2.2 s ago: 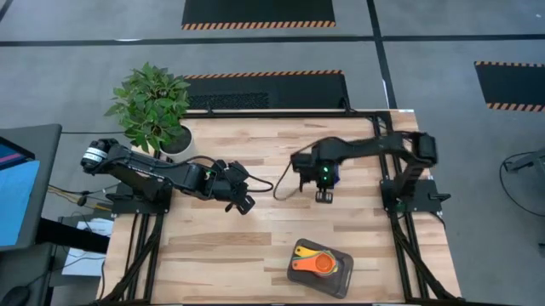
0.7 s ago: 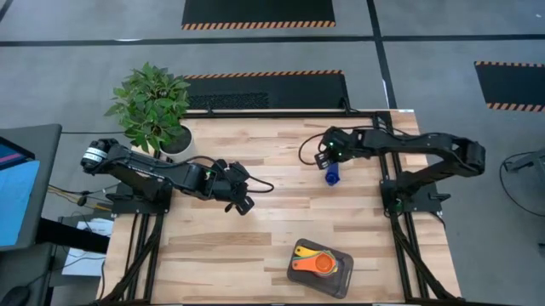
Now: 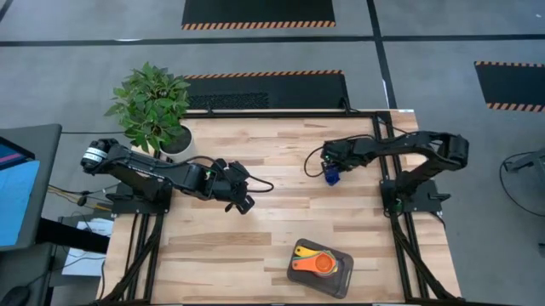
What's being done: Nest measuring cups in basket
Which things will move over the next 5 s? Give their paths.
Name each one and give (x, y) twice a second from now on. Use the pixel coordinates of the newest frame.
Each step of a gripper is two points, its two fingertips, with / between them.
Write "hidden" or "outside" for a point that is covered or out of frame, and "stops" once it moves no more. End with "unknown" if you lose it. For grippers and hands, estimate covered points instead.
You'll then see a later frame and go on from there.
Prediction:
blue measuring cup: (331, 170) (328, 180) (327, 189) (326, 195) (322, 205) (321, 209) stops
robot's left gripper: (247, 183)/(247, 184) (247, 184)/(247, 184) (247, 184)/(247, 184) (247, 184)/(247, 184) (247, 184)/(247, 185) (247, 185)/(247, 185) (251, 197)/(251, 197) (276, 221)/(276, 222) (290, 236)/(291, 236) (291, 249)/(291, 250) (286, 251)/(287, 251)
robot's right gripper: (340, 166)/(343, 165) (321, 174)/(323, 173) (321, 180)/(323, 179) (333, 177)/(334, 176) (333, 197)/(334, 197) (346, 184)/(346, 184) (355, 231)/(355, 230) (366, 284)/(366, 284) (354, 278)/(355, 277) (350, 265)/(351, 264) (348, 262)/(349, 261)

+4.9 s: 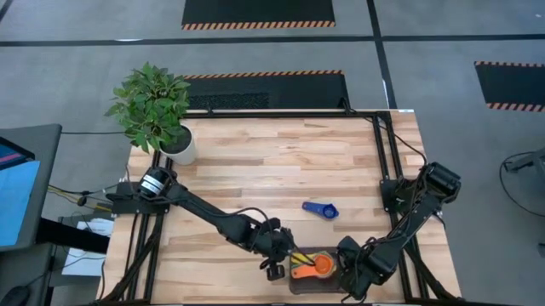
robot's left gripper: (289, 253)/(289, 254) (284, 248)/(284, 249) (265, 227)/(265, 228) (242, 211)/(243, 212) (222, 208)/(222, 208) (233, 218)/(233, 218) (237, 218)/(237, 218) stops
robot's right gripper: (347, 260)/(348, 260) (350, 261)/(351, 260) (358, 222)/(360, 220) (348, 200)/(349, 200) (329, 201)/(329, 201) (336, 207)/(337, 205) (330, 207)/(334, 203) (329, 209)/(337, 201) (331, 213)/(338, 206) (328, 207)/(330, 205) (328, 203)/(328, 203)

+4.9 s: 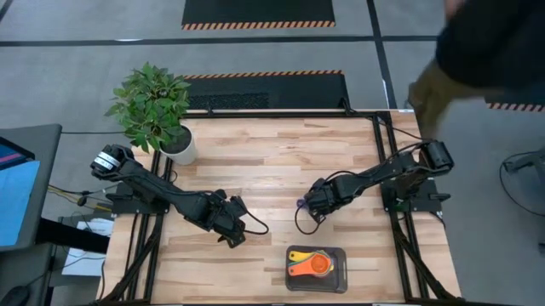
blue measuring cup: (315, 207) (313, 201) (317, 248) (313, 267) (310, 272) (312, 267) (314, 263) (314, 263) (313, 264) stops
robot's right gripper: (329, 204)/(329, 204) (326, 202)/(326, 202) (329, 248)/(329, 247) (324, 270)/(324, 270) (324, 269)/(324, 269) (328, 264)/(328, 264) (326, 260)/(327, 258) (327, 260)/(328, 259) (326, 261)/(328, 258) stops

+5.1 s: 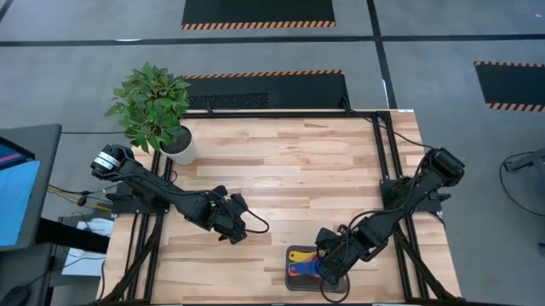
robot's right gripper: (324, 264)/(326, 261) (322, 267)/(326, 260) (318, 273)/(322, 263) (309, 283)/(309, 275) (292, 288)/(292, 283) outside (296, 293)/(296, 289) (309, 300)/(309, 299) (309, 292)/(309, 291) (307, 286)/(307, 283) (308, 288)/(308, 286)

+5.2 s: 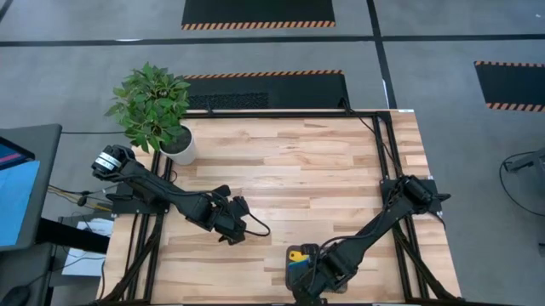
robot's left gripper: (241, 213)/(241, 213) (256, 228)/(256, 229) (263, 249)/(263, 250) (268, 254)/(268, 254) (275, 249)/(275, 249) (275, 252)/(275, 253) (279, 257)/(279, 258) (281, 261)/(281, 262) (287, 264)/(287, 265) stops
robot's right gripper: (304, 286)/(304, 284) (303, 287)/(303, 285) (301, 284)/(301, 283) (300, 283)/(299, 282) (295, 289)/(295, 286) (299, 287)/(298, 285) (298, 280)/(298, 279) (299, 279)/(299, 278) (299, 280)/(299, 278) (300, 274)/(301, 273) (302, 286)/(302, 285)

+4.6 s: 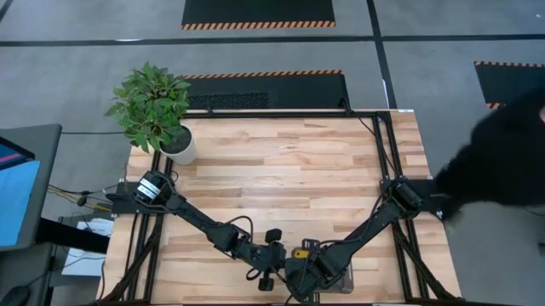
robot's left gripper: (290, 267)/(289, 268) (290, 266)/(289, 267) (250, 238)/(250, 239) (215, 225)/(215, 226) (193, 233)/(192, 234) (204, 219)/(204, 220) (221, 192)/(220, 192) (220, 192)/(220, 192) (215, 189)/(215, 189) (211, 186)/(210, 187) (211, 180)/(211, 181)
robot's right gripper: (301, 273)/(301, 271) (303, 287)/(303, 286) (317, 266)/(317, 265) (321, 274)/(320, 270) (329, 279)/(327, 275) (351, 240)/(349, 238) (352, 215)/(350, 213) (352, 209)/(350, 207) (352, 201)/(351, 199) (347, 200)/(346, 197) (343, 188)/(343, 185)

